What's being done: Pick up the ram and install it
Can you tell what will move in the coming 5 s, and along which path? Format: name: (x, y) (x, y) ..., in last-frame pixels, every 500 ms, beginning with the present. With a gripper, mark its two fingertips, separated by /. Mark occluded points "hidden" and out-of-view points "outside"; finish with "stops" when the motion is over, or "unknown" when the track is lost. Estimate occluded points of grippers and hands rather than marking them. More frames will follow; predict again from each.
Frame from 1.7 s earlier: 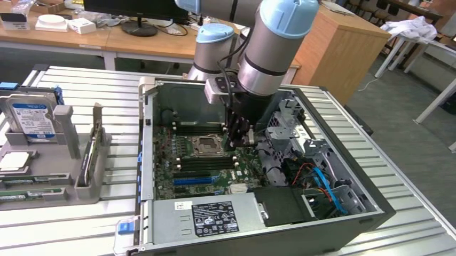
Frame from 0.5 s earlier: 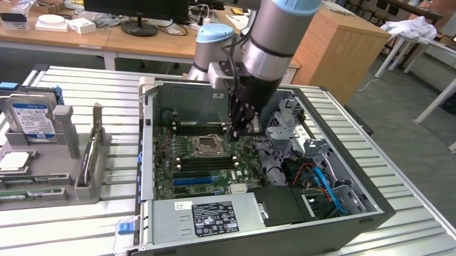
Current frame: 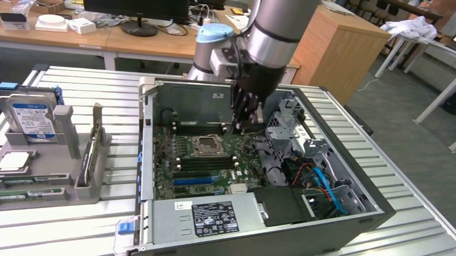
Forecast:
gripper: (234, 132)/(234, 132) (237, 125)/(237, 125) (239, 118)/(239, 118) (240, 114)/(240, 114) (240, 114)/(240, 114) (240, 117)/(240, 117) (239, 121)/(239, 121) (238, 125)/(238, 125) (237, 128)/(237, 128) (236, 132)/(236, 132) (235, 135)/(235, 135)

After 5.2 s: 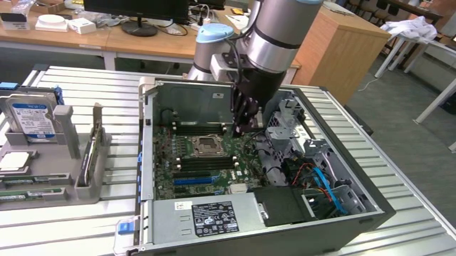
gripper: (234, 136)/(234, 136) (233, 139)/(233, 139) (233, 142)/(233, 142) (232, 145)/(232, 145) (231, 148)/(231, 148) (230, 150)/(230, 150) (229, 153)/(229, 153) (228, 156)/(228, 156) (227, 158)/(227, 158) (226, 161)/(226, 161) (226, 163)/(226, 163)

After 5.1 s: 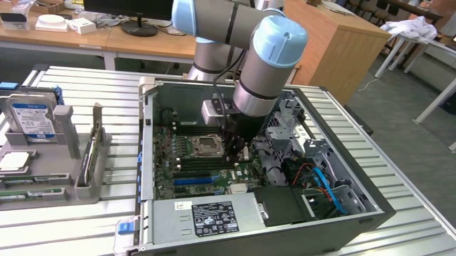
gripper: (226, 163)/(226, 163) (226, 160)/(227, 160) (229, 153)/(229, 154) (230, 148)/(230, 148) (231, 144)/(231, 144) (232, 140)/(232, 141) (233, 137)/(233, 137) (233, 136)/(233, 136) (234, 135)/(234, 135) (235, 131)/(235, 131) (235, 130)/(235, 130)

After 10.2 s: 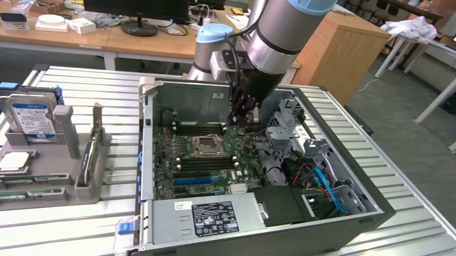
gripper: (231, 123)/(231, 123) (232, 120)/(232, 120) (232, 121)/(232, 121) (233, 123)/(233, 123) (233, 121)/(233, 121) (234, 118)/(234, 118) (235, 115)/(235, 115) (236, 112)/(236, 112) stops

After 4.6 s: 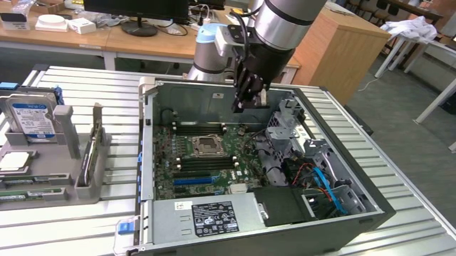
gripper: (236, 111)/(236, 111) (236, 111)/(236, 111) (235, 113)/(235, 113) (235, 115)/(235, 115) (234, 118)/(234, 118) (233, 121)/(233, 121) (232, 124)/(232, 124) (232, 124)/(232, 125) (232, 124)/(232, 125) (232, 125)/(232, 125) (231, 129)/(231, 129)

